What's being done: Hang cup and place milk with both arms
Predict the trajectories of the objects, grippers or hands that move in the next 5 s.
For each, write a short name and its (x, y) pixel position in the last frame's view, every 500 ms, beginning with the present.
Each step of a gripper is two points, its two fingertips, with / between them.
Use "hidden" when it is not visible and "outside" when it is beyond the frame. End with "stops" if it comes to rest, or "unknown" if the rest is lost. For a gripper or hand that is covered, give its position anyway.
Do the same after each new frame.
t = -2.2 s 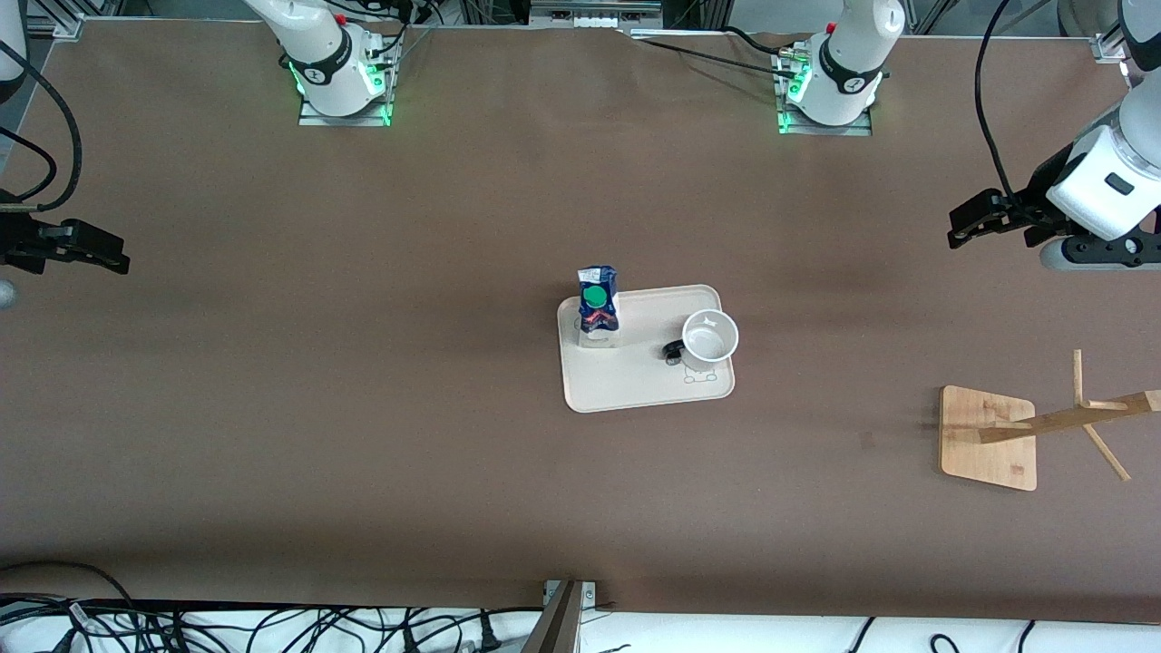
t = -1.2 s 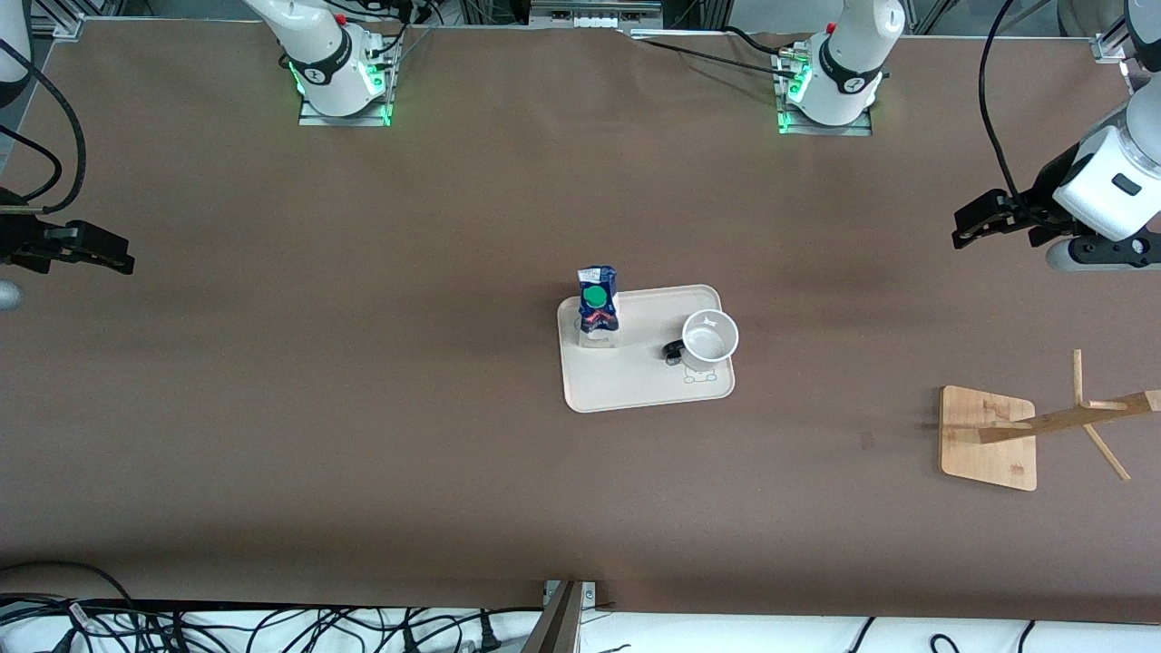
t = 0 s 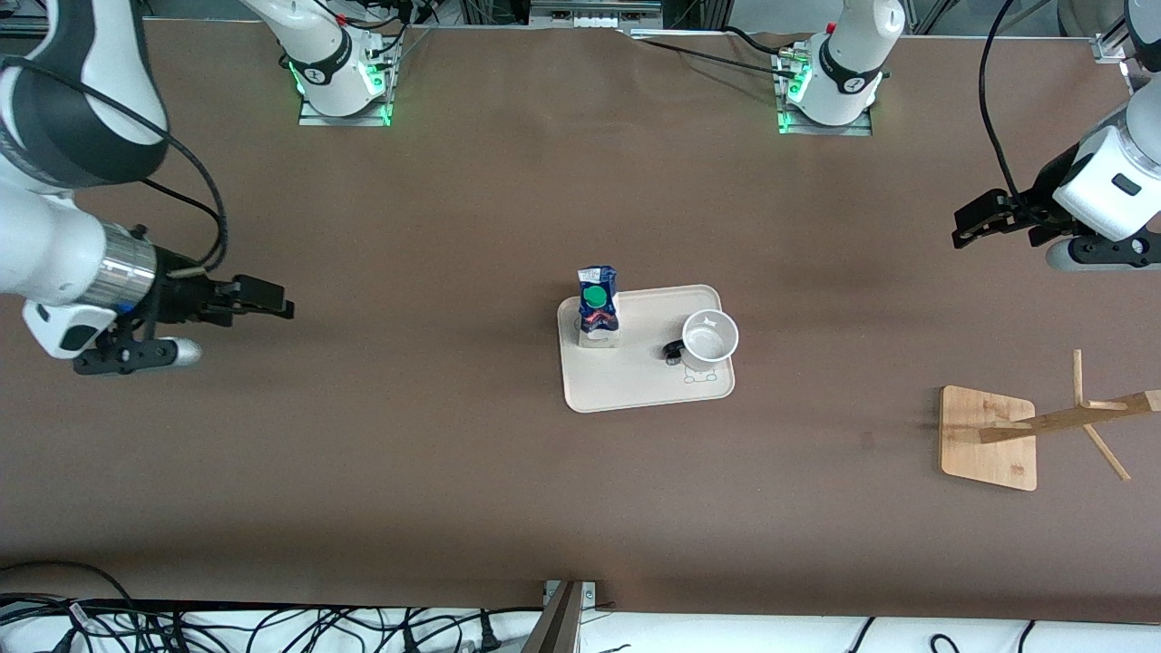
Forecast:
robot's right gripper: (232, 320)/(289, 313) (356, 319)/(413, 324) (455, 314)/(511, 329) (516, 303)/(568, 322) (548, 295)/(598, 315) (552, 293)/(602, 313) (557, 290)/(607, 309) (555, 293)/(607, 310) (569, 293)/(623, 307) (578, 290)/(634, 295) (574, 295)/(630, 298)

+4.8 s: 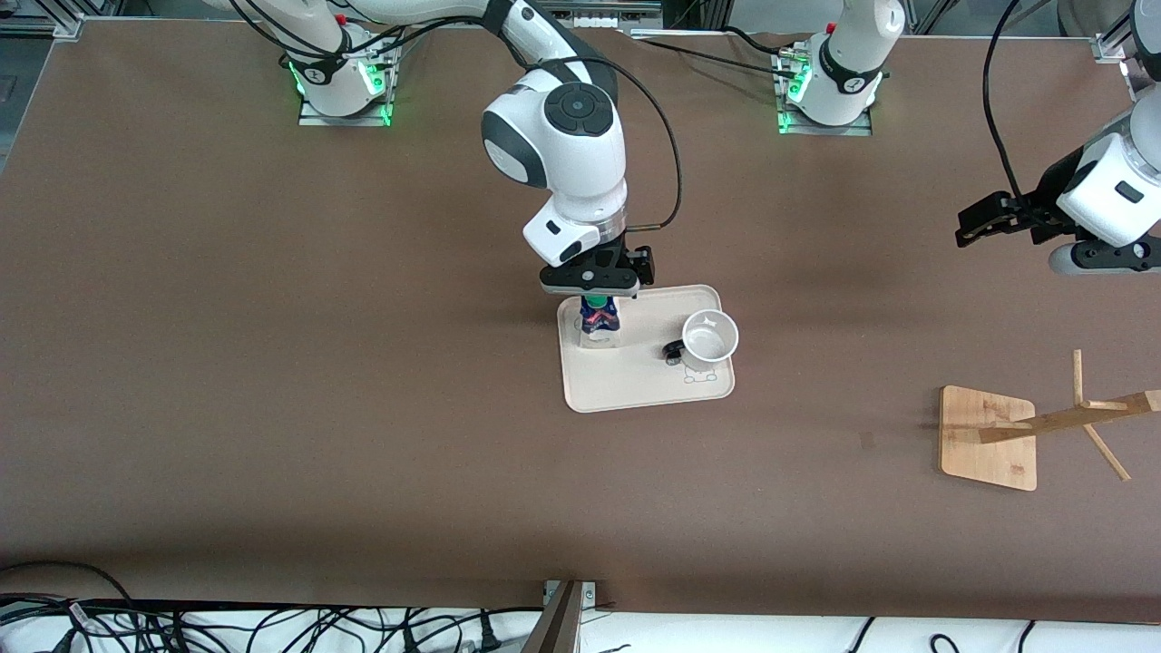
blue and white milk carton: (597, 307) (597, 307) (597, 307) (597, 307) (596, 307) (596, 307) (596, 311) (587, 315) (551, 314) (481, 319) (388, 310)
robot's left gripper: (961, 239)/(1030, 237) (958, 246)/(1027, 244) (958, 247)/(1026, 244) (957, 247)/(1025, 245) (954, 249)/(1021, 247) (952, 249)/(1019, 248) (875, 260)/(939, 268) (776, 278)/(832, 293) (738, 298)/(783, 327) (689, 279)/(726, 313) (685, 288)/(718, 324)
robot's right gripper: (576, 293)/(632, 296) (570, 299)/(625, 301) (567, 300)/(621, 302) (567, 299)/(620, 301) (579, 297)/(616, 299) (597, 296)/(608, 298) (604, 298)/(616, 300) (584, 302)/(596, 304) (559, 294)/(571, 295) (482, 299)/(496, 300) (399, 300)/(414, 300)

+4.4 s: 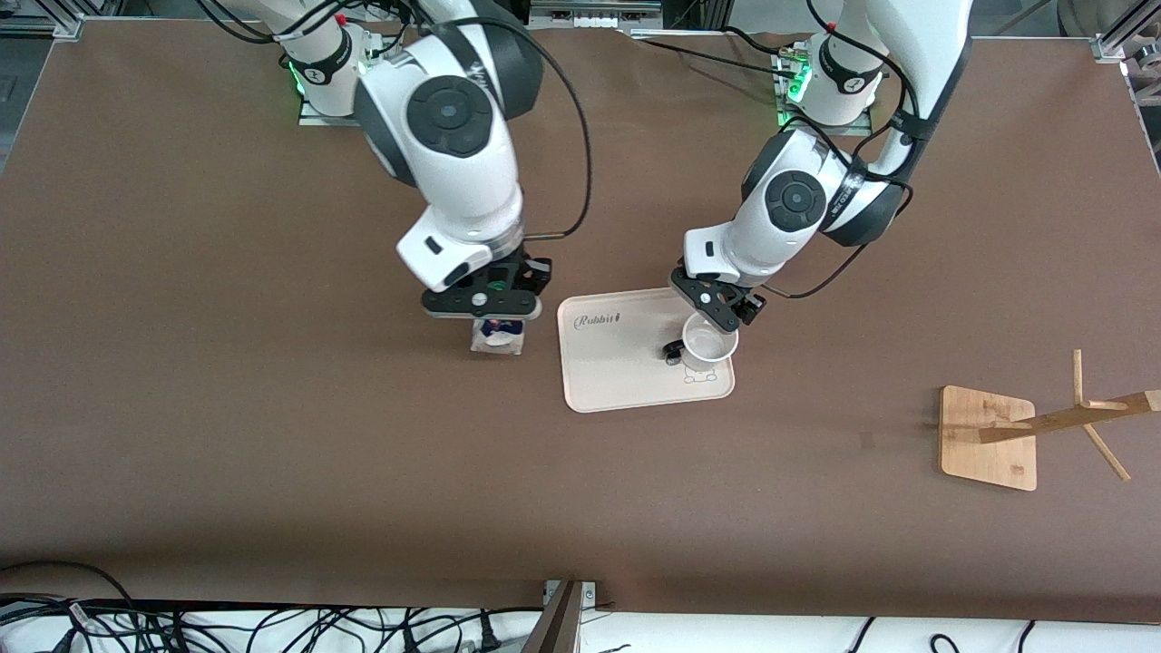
blue and white milk carton: (499, 321) (405, 312) (312, 302) (241, 290) (218, 289) (247, 327) (260, 324) (270, 317) (278, 318) (284, 318) (291, 319)
white smiley mug with black handle: (706, 339) (706, 339) (706, 339) (711, 343) (834, 355) (978, 360) (1034, 374) (1074, 380) (1092, 378) (1082, 383) (1074, 392)
robot's left gripper: (691, 280)/(728, 314) (686, 288)/(720, 324) (681, 293)/(707, 323) (695, 314)/(698, 317) (798, 335)/(801, 337) (959, 331)/(964, 332) (1010, 359)/(1015, 360) (1048, 360)/(1053, 361) (1077, 352)/(1091, 354) (1039, 351)/(1101, 366) (977, 350)/(1046, 373)
robot's right gripper: (500, 300)/(513, 301) (415, 300)/(430, 300) (302, 299)/(316, 298) (225, 286)/(239, 285) (198, 287)/(212, 286) (232, 327)/(245, 326) (241, 328)/(253, 327) (250, 311)/(262, 310) (263, 312)/(274, 312) (264, 314)/(277, 314) (245, 314)/(288, 314)

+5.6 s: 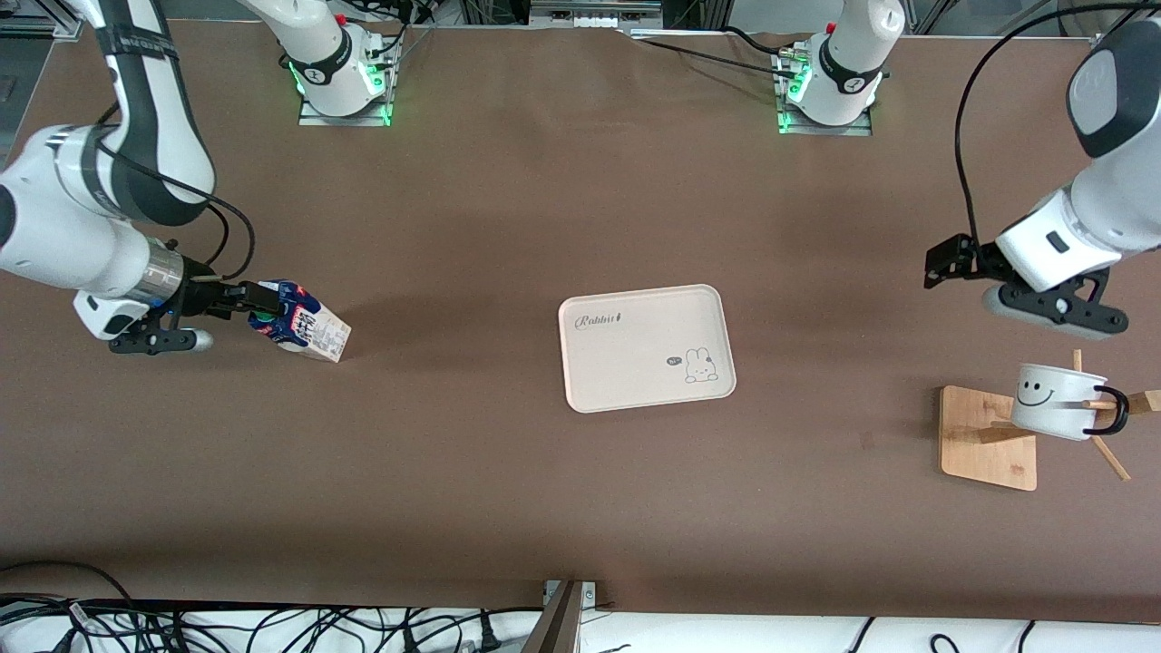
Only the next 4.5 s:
robot's left gripper: (929, 282)/(995, 299) (954, 242)/(1024, 256) (959, 235)/(1032, 245) (956, 240)/(1029, 250) (954, 249)/(1025, 260) stops
robot's right gripper: (229, 314)/(278, 312) (146, 292)/(207, 287) (78, 281)/(151, 276) (42, 282)/(123, 274) (42, 278)/(125, 270) (42, 281)/(125, 270) (24, 262)/(104, 259) (36, 233)/(114, 231) stops

